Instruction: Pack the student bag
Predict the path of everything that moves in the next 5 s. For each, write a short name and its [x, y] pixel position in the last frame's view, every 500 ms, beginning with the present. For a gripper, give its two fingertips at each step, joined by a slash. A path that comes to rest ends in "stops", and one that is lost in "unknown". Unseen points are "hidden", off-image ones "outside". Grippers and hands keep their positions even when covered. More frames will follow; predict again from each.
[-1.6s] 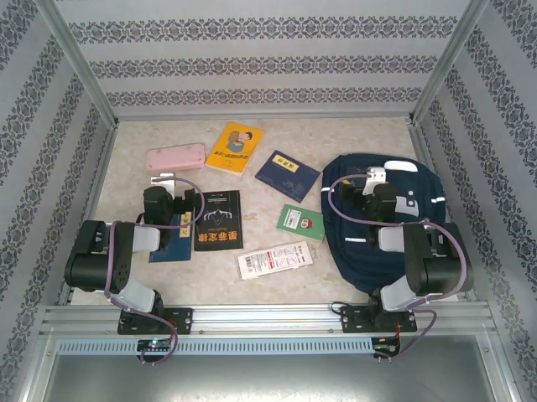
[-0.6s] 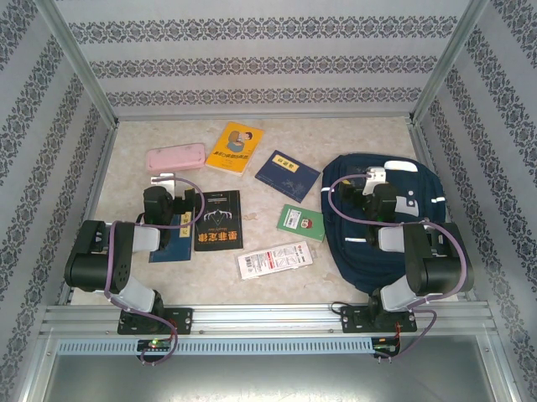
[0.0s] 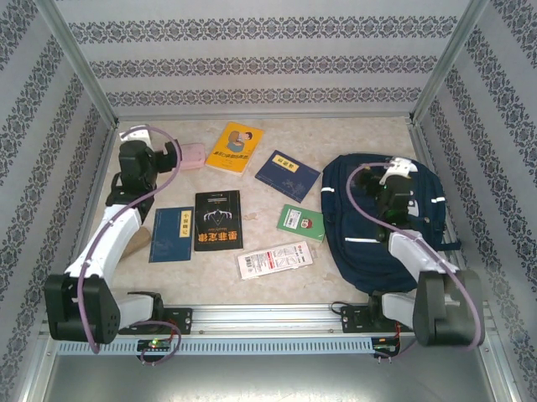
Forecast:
navy backpack: [383, 219] [383, 219] [383, 219] [371, 216] [323, 201] [309, 193] [313, 191] [326, 179] stops
yellow book: [234, 148] [234, 148] [234, 148] [233, 147] [228, 142] [222, 137] stops
blue book with yellow label: [288, 176] [288, 176] [288, 176] [284, 172] [272, 159] [268, 152] [269, 152] [269, 144] stops
small green notebook: [301, 222] [301, 222] [301, 222] [289, 215] [241, 188] [230, 179] stops
black book: [218, 220] [218, 220] [218, 220] [215, 220] [203, 219] [187, 218] stops
blue book with yellow label: [172, 234] [172, 234] [172, 234] [170, 235] [162, 237] [147, 240] stops
white stationery packet: [275, 260] [275, 260] [275, 260] [268, 261] [242, 266] [238, 252] stops
brown glasses case: [126, 245] [126, 245] [126, 245] [126, 245] hidden hidden [109, 250] stops
robot's left gripper: [139, 150]/[171, 143] [155, 171]/[182, 158] [189, 184]/[216, 175] [195, 187]/[223, 180] [197, 188]/[225, 182] [216, 202]/[242, 197] [250, 208]/[254, 207] [254, 179]/[266, 179] [267, 198]/[289, 199] [302, 221]/[319, 226] [314, 241]/[328, 246]
robot's right gripper: [367, 166]/[396, 174] [356, 156]/[381, 169] [338, 197]/[365, 208] [322, 228]/[350, 238] [263, 187]/[287, 197] [252, 166]/[277, 172] [297, 192]/[326, 195] [323, 216]/[352, 223] [346, 222]/[356, 233] [351, 218]/[358, 230] [351, 220]/[352, 221]

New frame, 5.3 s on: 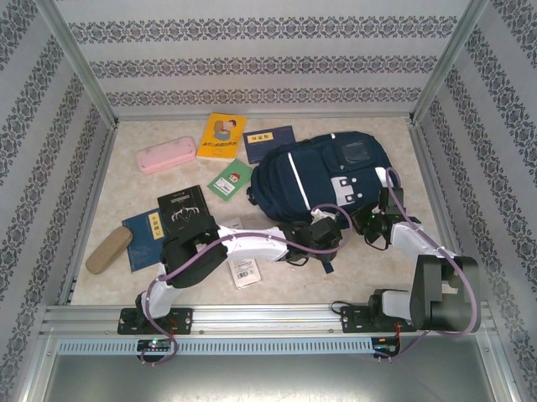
robot's left gripper: [319, 243]/[331, 248] [334, 235]/[345, 238] [332, 230]/[345, 232] [327, 233]/[339, 235] [327, 232]/[337, 234] [328, 232]/[328, 232] [302, 234]/[302, 234] [275, 228]/[275, 228] [283, 232]/[283, 232] [290, 238]/[290, 238] [291, 239]/[291, 239]
robot's right gripper: [350, 220]/[350, 221] [345, 221]/[345, 222] [348, 217]/[348, 218] [348, 216]/[348, 216] [347, 215]/[348, 215] [347, 214]/[348, 215] [348, 214]/[349, 215] [351, 213]/[352, 214] [350, 201]/[358, 214] [330, 227]/[342, 243] [324, 223]/[328, 227]

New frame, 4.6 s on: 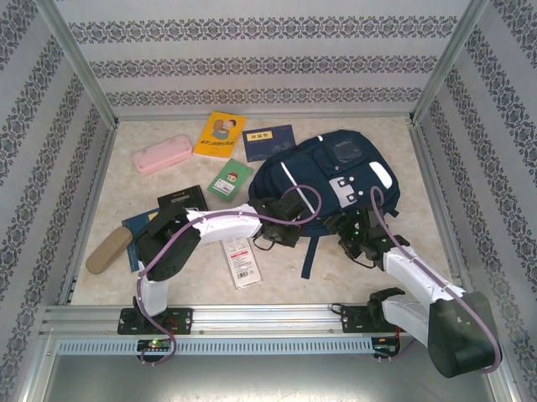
navy backpack: [326, 183] [332, 178] [338, 174] [340, 175] [340, 175] [340, 176] [344, 177] [348, 177] stops
robot's left gripper: [291, 239]/[291, 239] [288, 239]/[289, 239] [274, 219]/[274, 219] [249, 200]/[249, 200] [289, 223]/[300, 225] [299, 223]/[309, 222] [300, 221]/[309, 220] [304, 216]/[304, 216] [269, 212]/[270, 212] [300, 218]/[301, 218] [303, 216]/[310, 217]
robot's right gripper: [328, 226]/[339, 242] [329, 223]/[329, 223] [340, 212]/[340, 213] [349, 213]/[350, 213] stops

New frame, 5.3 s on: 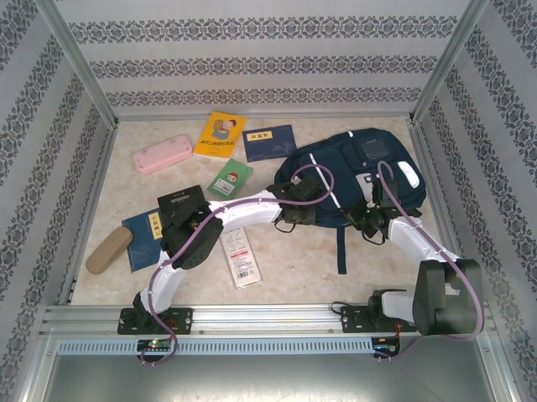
robot's left gripper: [303, 215]/[308, 216] [301, 213]/[311, 214] [305, 212]/[305, 212] [289, 206]/[290, 206] [255, 199]/[256, 199] [270, 200]/[275, 200] [302, 201]/[308, 201] [300, 203]/[306, 204] [300, 203]/[308, 203] [279, 182]/[297, 181] [291, 175]/[294, 175]

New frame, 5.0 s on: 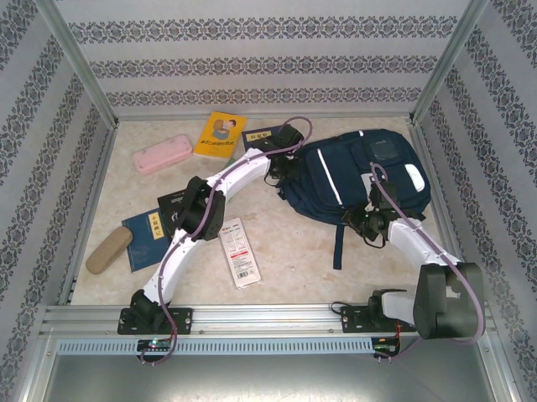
navy backpack: [354, 176] [340, 172] [352, 182] [351, 177] [350, 171] [351, 169] stops
robot's left gripper: [291, 175]/[294, 175] [283, 195]/[283, 195] [295, 203]/[295, 203] [293, 202]/[294, 201] [294, 202]/[294, 201] [301, 199]/[302, 199] stops
robot's right gripper: [346, 220]/[351, 224] [355, 202]/[361, 206] [354, 211]/[362, 220] [342, 218]/[352, 230] [349, 192]/[362, 202] [340, 218]/[353, 229] [335, 213]/[346, 225] [336, 205]/[347, 221] [336, 200]/[347, 218] [339, 201]/[345, 213] [344, 200]/[344, 201]

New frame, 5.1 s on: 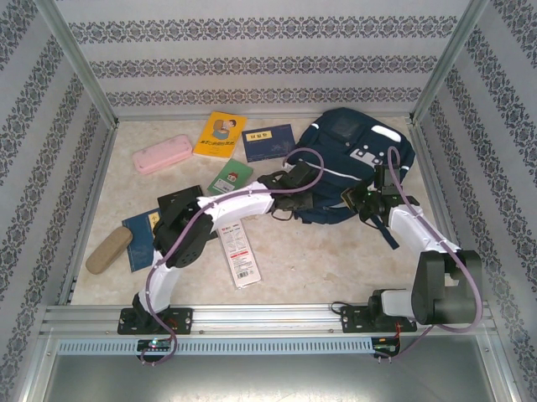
robot's left gripper: [301, 201]/[306, 201] [318, 212]/[334, 216] [316, 205]/[332, 208] [317, 203]/[322, 204] [313, 202]/[313, 202] [289, 196]/[300, 195] [300, 200]/[311, 199] [314, 202]/[324, 202] [314, 207]/[326, 207] [318, 207]/[327, 207] [318, 208]/[323, 208]

